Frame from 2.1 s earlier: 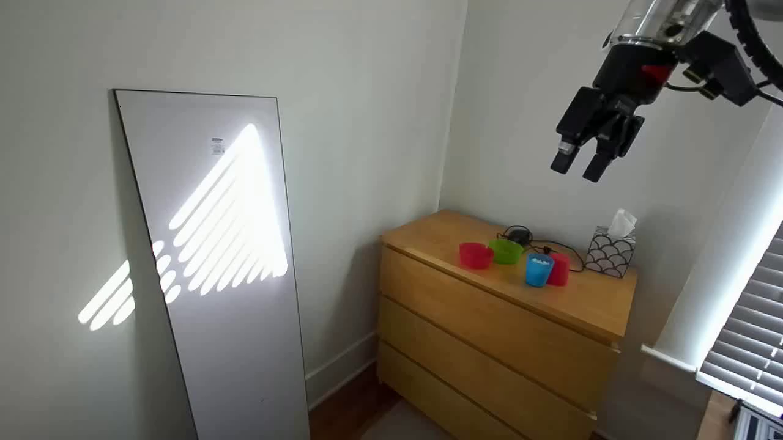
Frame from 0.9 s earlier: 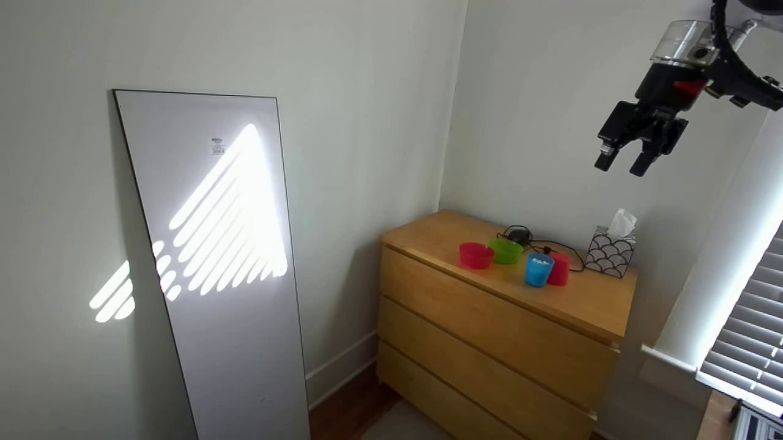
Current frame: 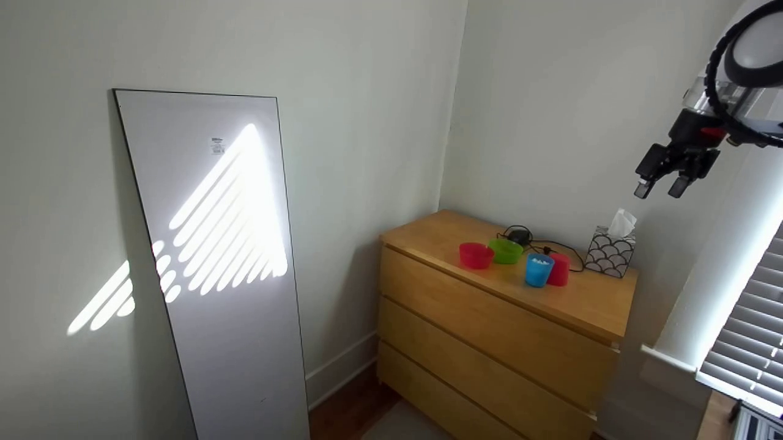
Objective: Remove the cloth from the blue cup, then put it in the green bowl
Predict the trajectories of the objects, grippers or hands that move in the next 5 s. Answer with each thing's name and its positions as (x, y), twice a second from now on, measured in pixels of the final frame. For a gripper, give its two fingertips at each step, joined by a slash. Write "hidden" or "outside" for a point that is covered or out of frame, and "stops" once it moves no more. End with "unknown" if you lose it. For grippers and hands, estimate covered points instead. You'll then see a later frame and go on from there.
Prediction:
gripper: (671, 195)/(640, 196) (666, 201)/(635, 202) (645, 206)/(614, 206) (623, 230)/(592, 230) (594, 243)/(567, 245) (571, 241)/(546, 243) (559, 248)/(541, 250) (551, 256)/(538, 256) (549, 260)/(539, 261) (547, 265)/(537, 267) (545, 266)/(535, 268)

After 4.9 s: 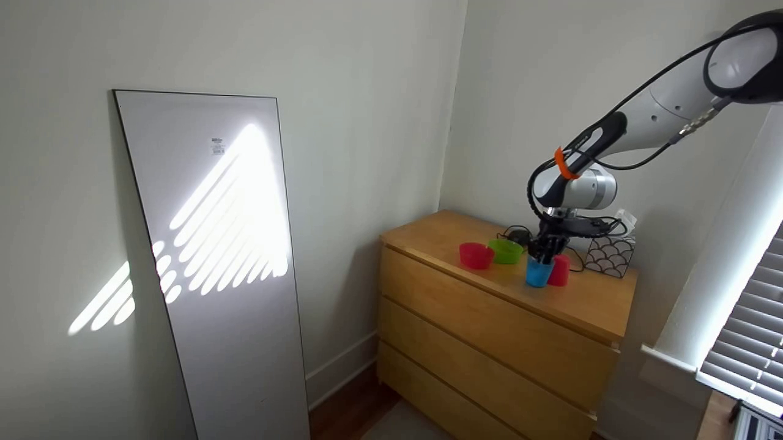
white cloth: hidden hidden hidden hidden hidden hidden (552, 225) (538, 216) (522, 219) (511, 229) (507, 241)
blue cup: (538, 270) (540, 270) (542, 270) (540, 257) (541, 248) (546, 263) (551, 277) stops
gripper: (545, 266)/(535, 267) (545, 266)/(535, 268) (541, 269)/(540, 269) (537, 257)/(537, 258) (544, 236)/(543, 236) (555, 228)/(555, 228) (558, 222)/(557, 222) (544, 211)/(543, 211) (528, 215)/(527, 215) (517, 224)/(516, 224) (518, 223)/(509, 223)

